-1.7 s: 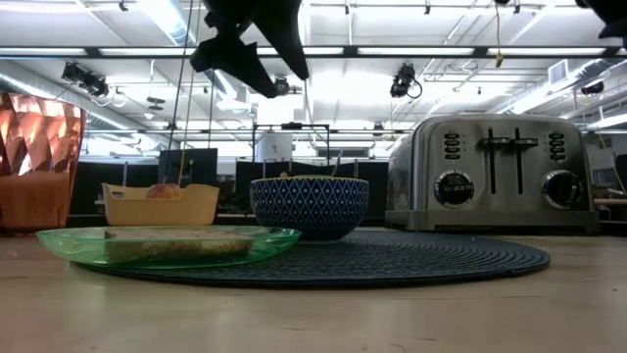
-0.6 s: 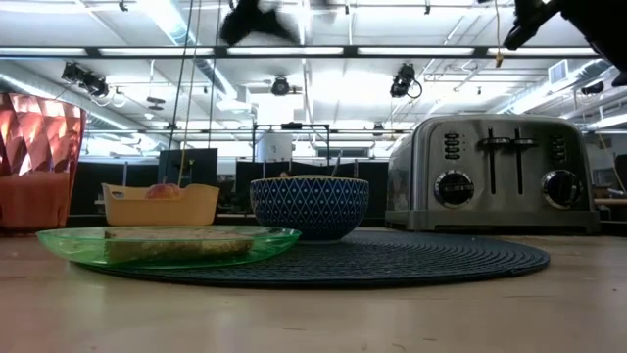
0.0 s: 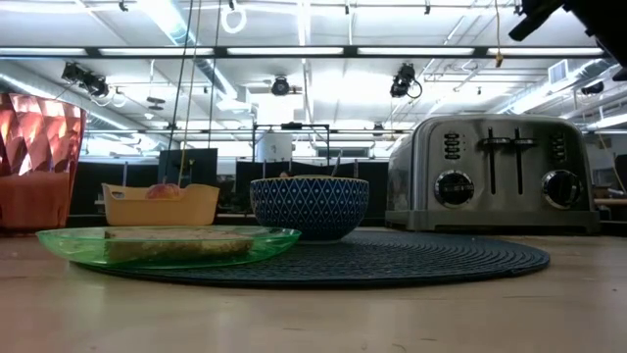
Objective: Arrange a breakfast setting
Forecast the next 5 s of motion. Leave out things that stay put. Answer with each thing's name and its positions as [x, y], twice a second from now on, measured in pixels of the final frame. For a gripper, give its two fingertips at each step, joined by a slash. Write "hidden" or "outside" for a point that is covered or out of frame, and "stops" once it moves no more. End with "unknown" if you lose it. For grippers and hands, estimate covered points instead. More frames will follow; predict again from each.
blue Frosted Flakes cereal box: hidden hidden [462, 1] [456, 2] [447, 2] [437, 3] [420, 3] [403, 2] [381, 10] [341, 48] [306, 85]
robot's left gripper: outside outside outside outside outside outside outside outside outside [299, 0]/[299, 0] [268, 75]/[268, 75]

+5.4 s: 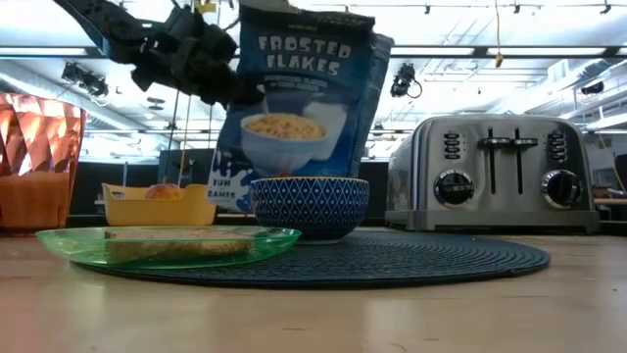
blue Frosted Flakes cereal box: [298, 113] [302, 119] [298, 121] [286, 121] [283, 117] [289, 112] [295, 108] [315, 110] [343, 117] [337, 111] [306, 103]
blue patterned bowl: [310, 208] [312, 209] [315, 209] [316, 209] [317, 209] [320, 209] stops
round dark blue placemat: [310, 258] [315, 258] [319, 259] [320, 259] [322, 259] [325, 259] [329, 259] stops
robot's left gripper: [264, 96]/[264, 96] [268, 106]/[267, 105] [269, 104]/[264, 100] [260, 74]/[252, 63] [261, 67]/[255, 56] [262, 66]/[256, 58] [261, 66]/[256, 55] [256, 63]/[255, 50] [243, 62]/[245, 44] [224, 59]/[226, 40] [225, 57]/[226, 35]
robot's right gripper: outside [404, 25]/[380, 38] [401, 28]/[377, 35] [388, 14]/[367, 16] [331, 13]/[330, 32] [311, 57]/[314, 67] [313, 57]/[313, 57] [341, 51]/[341, 51] [351, 53]/[351, 53] [345, 49]/[345, 49] [324, 47]/[324, 47]

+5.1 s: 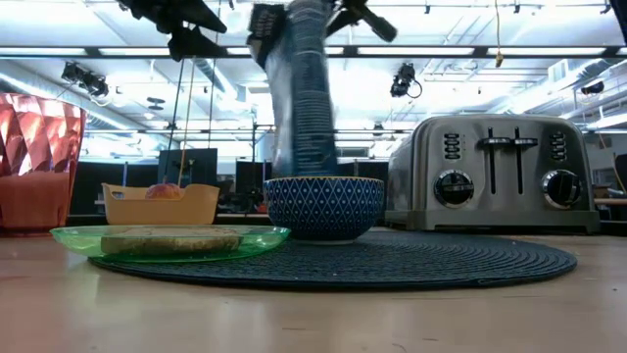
blue Frosted Flakes cereal box: [299, 102] [267, 127] [264, 127] [268, 127] [269, 127] [265, 128] [260, 128] [255, 128] [257, 128] [261, 128] [266, 128]
robot's left gripper: [226, 55]/[227, 32] [208, 61]/[208, 38] [187, 53]/[186, 24] [195, 14]/outside [219, 14]/outside [237, 50]/[256, 21] [220, 72]/[243, 46] [222, 71]/[245, 45] [221, 59]/[242, 32] [223, 26]/outside [220, 11]/outside
robot's right gripper: [313, 46]/[313, 46] [285, 65]/[285, 66] [265, 53]/[276, 64] [271, 33]/[287, 51] [268, 34]/[285, 52] [267, 38]/[284, 55] [254, 20]/[268, 40] [237, 18]/[250, 41] [243, 27]/[257, 48] [264, 23]/[276, 43] [275, 43]/[289, 60]

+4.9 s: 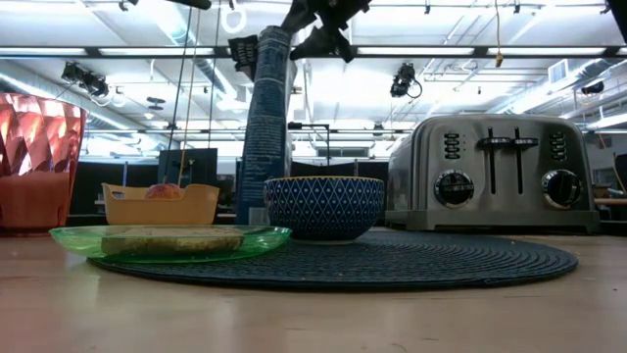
blue Frosted Flakes cereal box: [266, 128] [266, 128] [266, 128] [266, 128] [266, 126] [254, 123] [242, 121] [234, 120] [234, 118] [233, 119] [232, 123]
robot's left gripper: [214, 9]/outside [246, 52]/[277, 38] [262, 87]/[295, 78] [260, 102]/[288, 98] [252, 91]/[258, 91] [230, 85]/[232, 85] [212, 77]/[214, 76] [206, 78]/[208, 77] [197, 73]/[200, 71] [194, 92]/[202, 83] [198, 96]/[205, 88]
robot's right gripper: [274, 41]/[287, 59] [275, 44]/[289, 61] [271, 37]/[285, 57] [274, 28]/[286, 49] outside/[319, 2] [358, 12]/[358, 32] [310, 100]/[312, 111] [284, 127]/[283, 136] [277, 99]/[273, 111] [275, 97]/[272, 110] [269, 92]/[267, 105]

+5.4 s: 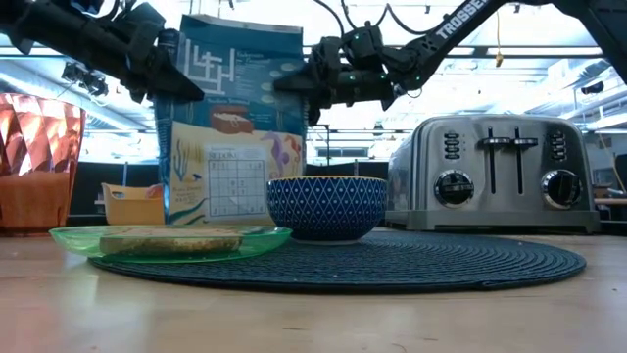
blue Frosted Flakes cereal box: [231, 126] [236, 78] [234, 18] [242, 3] hidden hidden hidden hidden hidden hidden hidden
robot's left gripper: [203, 98]/[204, 96] [211, 54]/[211, 54] outside outside outside outside outside outside outside outside outside
robot's right gripper: [269, 81]/[267, 96] [303, 32]/[301, 49] outside/[372, 14] [340, 12]/[339, 44] outside/[279, 27] outside outside outside outside outside outside

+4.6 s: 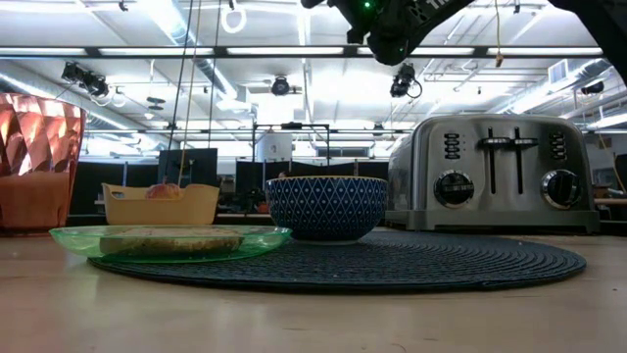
blue Frosted Flakes cereal box: hidden hidden hidden hidden hidden hidden [529, 1] [505, 3] [500, 8] [479, 22] [457, 36]
robot's left gripper: outside outside outside outside outside [279, 14]/outside [294, 28]/[305, 2] [301, 43]/[315, 15] [275, 89]/[291, 66] [264, 105]/[280, 84] [267, 153]/[285, 137]
robot's right gripper: outside outside outside outside outside outside outside outside outside outside/[500, 6] outside/[492, 30]

